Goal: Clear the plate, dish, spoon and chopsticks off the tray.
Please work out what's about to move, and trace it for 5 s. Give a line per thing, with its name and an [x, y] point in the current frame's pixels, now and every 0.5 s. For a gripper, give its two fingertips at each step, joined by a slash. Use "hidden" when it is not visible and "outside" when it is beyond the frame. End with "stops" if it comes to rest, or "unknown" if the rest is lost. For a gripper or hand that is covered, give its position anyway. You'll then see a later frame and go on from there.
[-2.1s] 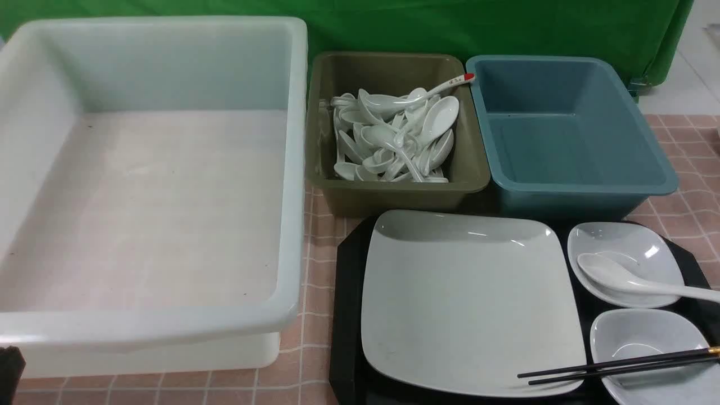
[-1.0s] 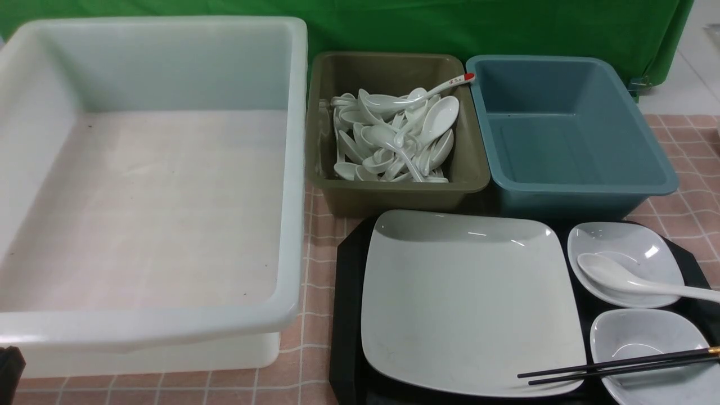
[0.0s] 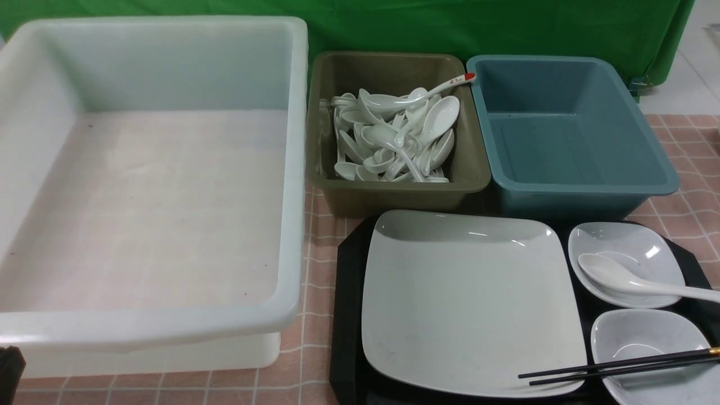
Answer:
black chopstick: [628, 361] [628, 361] [628, 361] [628, 361] [631, 354] [634, 346] [637, 339] [634, 169] [583, 72] [546, 114] [531, 154]
black chopstick: [637, 368] [637, 368] [637, 368] [637, 368] [640, 360] [643, 352] [647, 344] [639, 175] [586, 65] [554, 108] [549, 155]
robot's right gripper: outside outside [660, 374]/[698, 344] [661, 376]/[662, 324] [648, 387]/[640, 335] [643, 377]/[640, 361] [666, 360]/[667, 345] [620, 156]/[634, 147] [575, 33]/[588, 34] [542, 94]/[562, 97] [637, 77]/[649, 75]

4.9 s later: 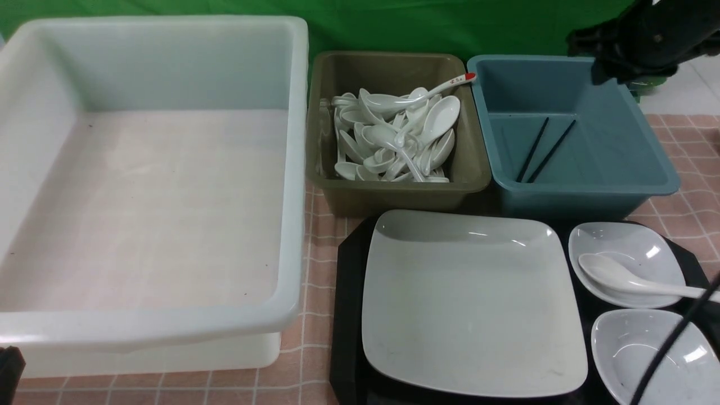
white soup spoon: [641, 280] [641, 280] [641, 280] [643, 279] [624, 223] [537, 141] [403, 136] [348, 137] stops
robot's right gripper: [596, 73]/[622, 71] outside outside [716, 317]/outside outside [520, 129]/[534, 120] [413, 128]/[445, 115] [526, 40]/[529, 39] outside outside outside

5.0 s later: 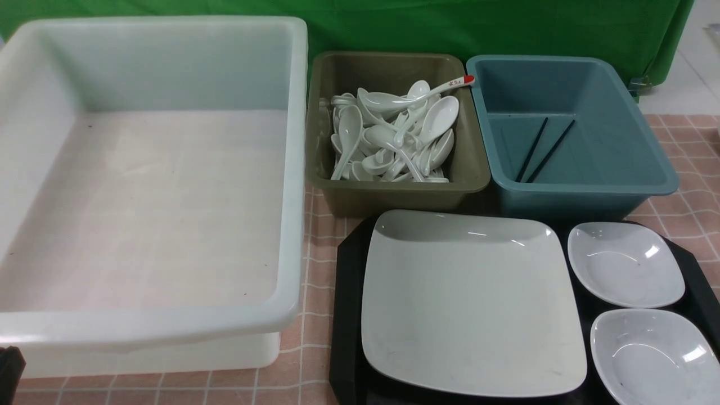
small white dish: [657, 360] [657, 360] [657, 360] [658, 360] [661, 360] [592, 300] [506, 225] [351, 197] [215, 192] [218, 235] [192, 247]
robot's right gripper: outside outside outside/[658, 394] outside/[667, 391] outside/[635, 385] [647, 389]/[655, 381] [578, 290]/[583, 282] [205, 177]/[208, 168] [212, 216]/[213, 208] [216, 233]/[219, 203] [302, 145]/[304, 139]

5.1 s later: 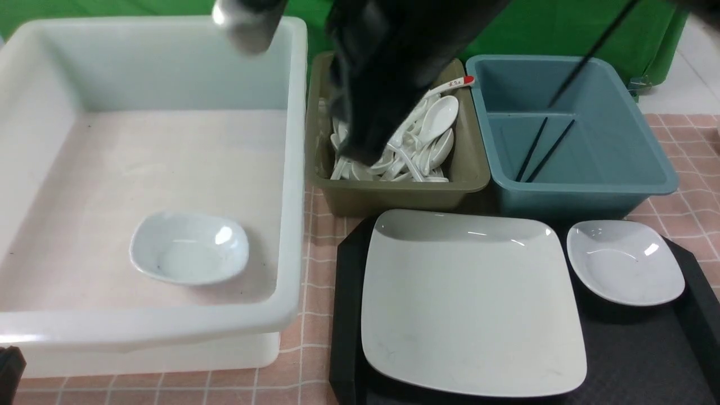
small white dish: [189, 249] [168, 247] [178, 241] [184, 237] [173, 241] [172, 236] [173, 239] [167, 240] stops
small white dish: [626, 264] [626, 264] [626, 264] [626, 264] [629, 261] [638, 249] [577, 186] [261, 135] [148, 190] [169, 222] [171, 235]
robot's right gripper: [344, 107]/[345, 103] [679, 159]/[682, 157] [634, 329]/[654, 302] [625, 314]/[643, 282] [609, 317]/[626, 280] [626, 290]/[632, 282] [586, 201]/[590, 195] [217, 158]/[220, 150] [142, 209]/[143, 202] [159, 224]/[162, 210] [166, 240]/[172, 215]

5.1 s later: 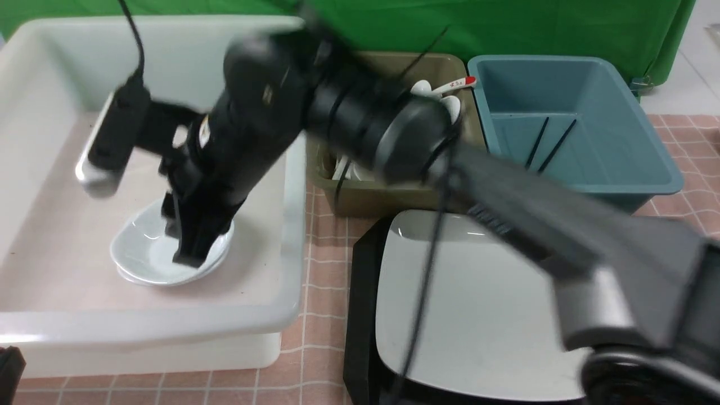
robot's left gripper: [9, 358]/[11, 358] [5, 351]/[6, 351] outside outside [181, 228]/[182, 228] [375, 301]/[385, 304] [390, 351]/[445, 371] [386, 352]/[439, 368] [406, 376]/[459, 388] [421, 363]/[475, 383] [385, 360]/[433, 379]
robot's right gripper: [176, 230]/[183, 210] outside outside [674, 328]/[676, 329] [677, 333]/[679, 333] [710, 321]/[713, 321] [700, 314]/[703, 314] [700, 311]/[704, 311] [700, 307]/[705, 307] stops

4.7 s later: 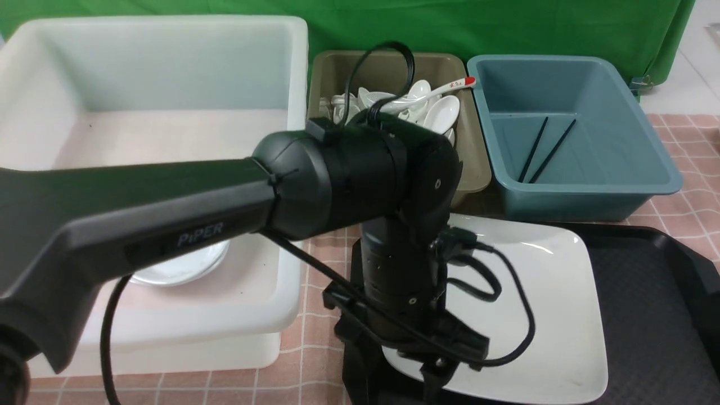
large white square plate: [493, 307] [495, 299] [526, 305] [531, 306] [548, 305] [580, 306] [595, 306] [599, 283] [559, 167] [272, 42] [111, 77]
robot's left gripper: [382, 366]/[432, 388] [385, 367]/[434, 385] [425, 363]/[476, 379] [423, 353]/[473, 360] [452, 373]/[502, 368] [500, 369]/[519, 360] [516, 355]/[523, 353] [527, 313]/[530, 313] [477, 172]/[480, 171] outside outside
robot's right gripper: [702, 308]/[709, 308] [703, 306]/[711, 305] [702, 305]/[711, 305] [702, 305]/[712, 305] [702, 305]/[712, 305] [701, 305]/[712, 305] [701, 306]/[712, 306] outside outside stops

